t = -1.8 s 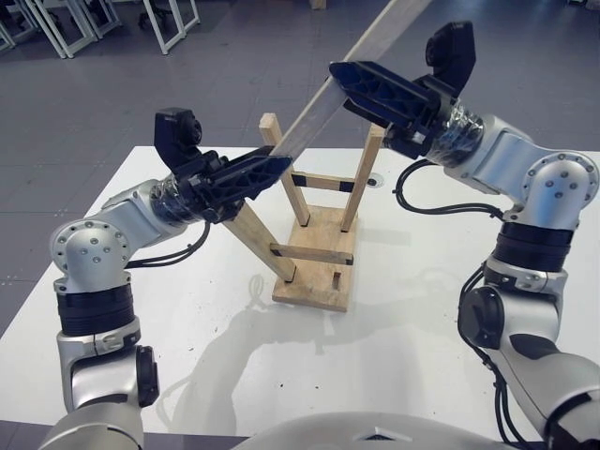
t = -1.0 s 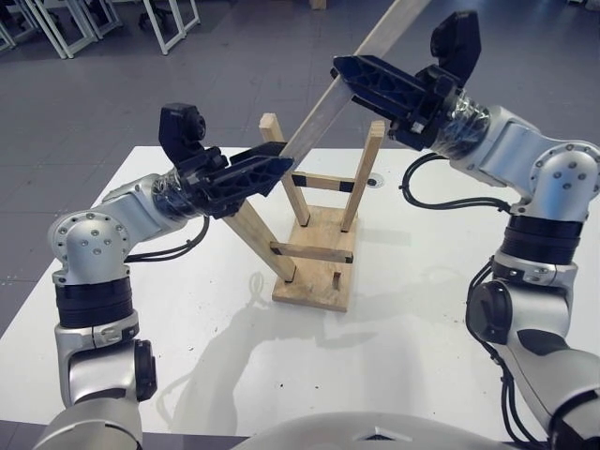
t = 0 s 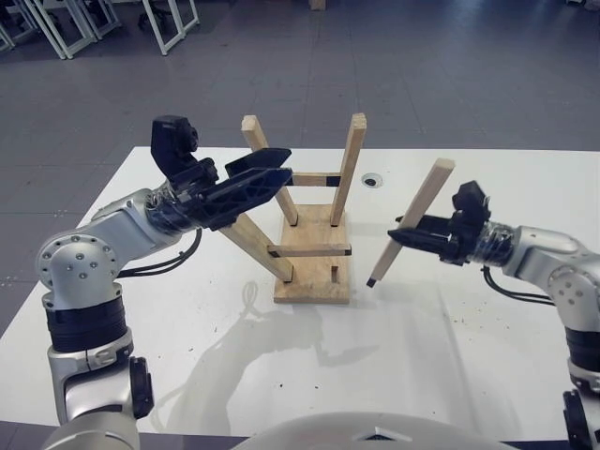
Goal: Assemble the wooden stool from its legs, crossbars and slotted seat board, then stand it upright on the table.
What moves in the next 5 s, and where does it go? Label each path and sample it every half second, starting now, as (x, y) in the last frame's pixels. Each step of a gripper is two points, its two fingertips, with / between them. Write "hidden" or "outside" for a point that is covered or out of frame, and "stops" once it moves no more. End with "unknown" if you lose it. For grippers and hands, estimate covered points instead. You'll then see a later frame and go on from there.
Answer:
wooden stool leg: (412, 221) (406, 231) (402, 238) (392, 241) (389, 242) (387, 241) (380, 241) (366, 239) (351, 230) (352, 214) (357, 206)
wooden stool frame with slotted seat: (304, 226) (304, 226) (304, 226) (304, 226) (304, 226) (303, 226) (301, 227) (299, 226) (298, 215) (316, 197) (328, 189)
left gripper: (292, 172)/(292, 152) (240, 56)/(248, 61) (254, 137)/(256, 136) (268, 178)/(268, 175) (275, 184)/(274, 181) (278, 185)/(277, 182) (280, 186)/(279, 183) (279, 187)/(278, 184) (248, 167)/(248, 164) (246, 65)/(229, 60) (373, 133)/(336, 125)
right gripper: (387, 233)/(396, 218) (381, 244)/(388, 227) (377, 252)/(382, 231) (366, 257)/(370, 234) (363, 259)/(364, 235) (362, 260)/(363, 235) (358, 260)/(357, 235) (346, 259)/(345, 233) (332, 250)/(334, 226) (334, 231)/(342, 210) (338, 222)/(349, 202)

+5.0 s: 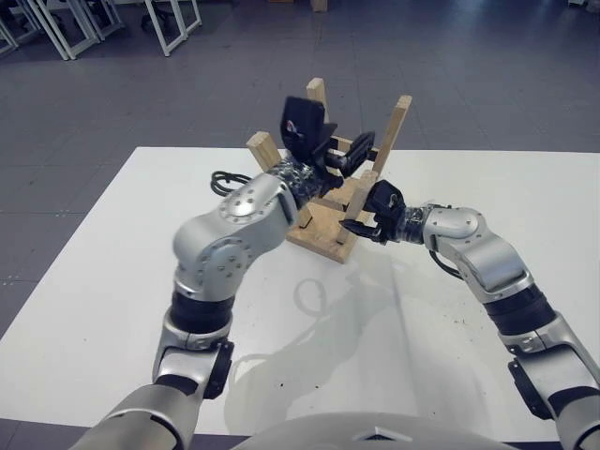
wooden stool leg: (357, 206) (357, 206) (361, 205) (365, 204) (378, 217) (385, 226) (385, 233) (387, 241) stops
wooden stool frame with slotted seat: (328, 189) (328, 189) (330, 190) (332, 190) (337, 200) (338, 207) (340, 212) (348, 215) (348, 215) (357, 213) (361, 212)
left gripper: (373, 133)/(336, 125) (356, 115)/(319, 112) (218, 58)/(171, 56) (80, 0)/(23, 0) (227, 175)/(192, 163) (316, 282)/(293, 263) (316, 284)/(294, 265) (316, 284)/(294, 266) (316, 284)/(292, 267) (316, 285)/(292, 267) (301, 283)/(272, 271)
right gripper: (338, 222)/(349, 202) (338, 222)/(349, 202) (343, 222)/(353, 202) (348, 221)/(356, 202) (360, 235)/(365, 214) (367, 245)/(370, 224) (390, 263)/(392, 231) (408, 260)/(418, 223) (365, 205)/(395, 184) (335, 157)/(377, 150) (389, 205)/(423, 171)

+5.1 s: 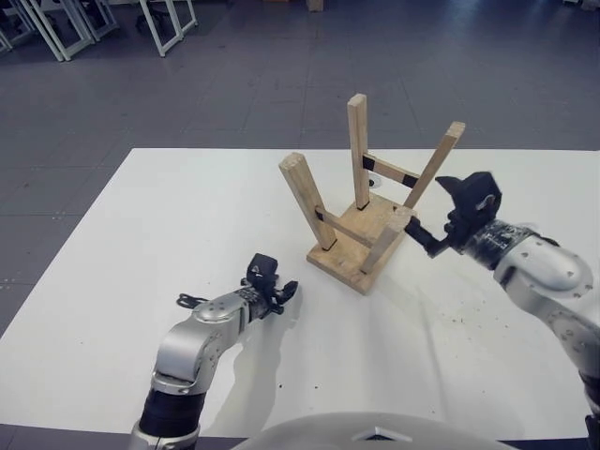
wooden stool leg: (386, 240) (289, 236) (289, 236) (289, 236) (284, 245) (279, 253) (274, 262) (277, 238) stops
wooden stool frame with slotted seat: (361, 212) (349, 223) (349, 223) (349, 223) (348, 246) (346, 269) (345, 292) (339, 269) stops
left gripper: (297, 282)/(267, 272) (219, 243)/(185, 242) (207, 183)/(186, 162) (262, 221)/(256, 195) (271, 212)/(264, 195) (280, 202)/(273, 194) (289, 192)/(281, 194) (279, 166)/(266, 184) (222, 126)/(225, 148) (231, 310)/(228, 280) (277, 333)/(269, 298)
right gripper: (403, 218)/(435, 178) (322, 194)/(364, 160) (522, 79)/(533, 62) (459, 225)/(458, 195) (437, 220)/(434, 202) (414, 216)/(409, 210) (391, 211)/(384, 217) (387, 191)/(393, 216) (407, 209)/(413, 223) (441, 300)/(443, 268) (408, 316)/(412, 273)

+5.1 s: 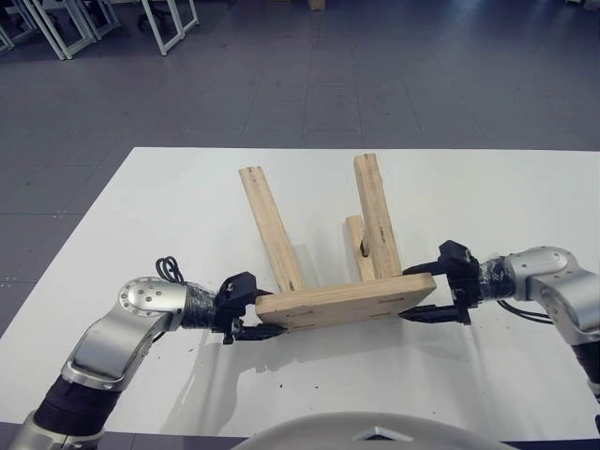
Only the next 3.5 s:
wooden stool leg: (274, 234) (290, 209) hidden hidden (284, 279) (271, 276) stops
wooden stool frame with slotted seat: (337, 266) (347, 255) (370, 256) (375, 252) (353, 239) (334, 229) stops
left gripper: (288, 329)/(279, 296) (289, 301)/(281, 281) (281, 266)/(272, 261) (278, 225)/(267, 237) (283, 174)/(266, 207) (248, 163)/(242, 194) (217, 139)/(217, 163) (233, 167)/(199, 172)
right gripper: (398, 315)/(402, 272) (405, 287)/(409, 262) (437, 252)/(441, 247) (446, 215)/(454, 229) (418, 175)/(437, 206) (475, 149)/(453, 199) (448, 159)/(442, 176) (449, 198)/(480, 198)

